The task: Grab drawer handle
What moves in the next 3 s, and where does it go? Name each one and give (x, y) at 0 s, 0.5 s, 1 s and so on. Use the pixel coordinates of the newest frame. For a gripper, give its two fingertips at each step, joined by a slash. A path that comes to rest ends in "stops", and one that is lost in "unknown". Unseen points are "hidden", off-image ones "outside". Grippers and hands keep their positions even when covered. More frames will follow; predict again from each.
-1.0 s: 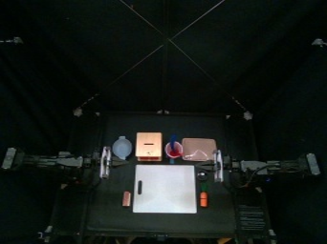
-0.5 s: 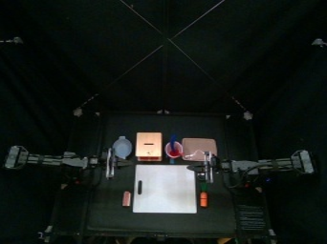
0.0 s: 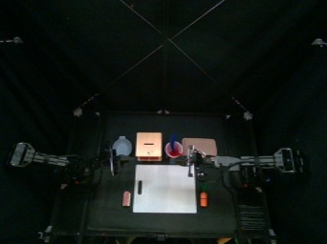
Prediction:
robot's left gripper: (133, 160)/(133, 160) (135, 162)/(135, 162) (139, 167)/(139, 167) (143, 167)/(144, 168) (143, 166)/(146, 168) (144, 164)/(149, 164) (145, 158)/(150, 158)
robot's right gripper: (177, 163)/(177, 163) (155, 153)/(155, 153) (143, 149)/(143, 149) stops

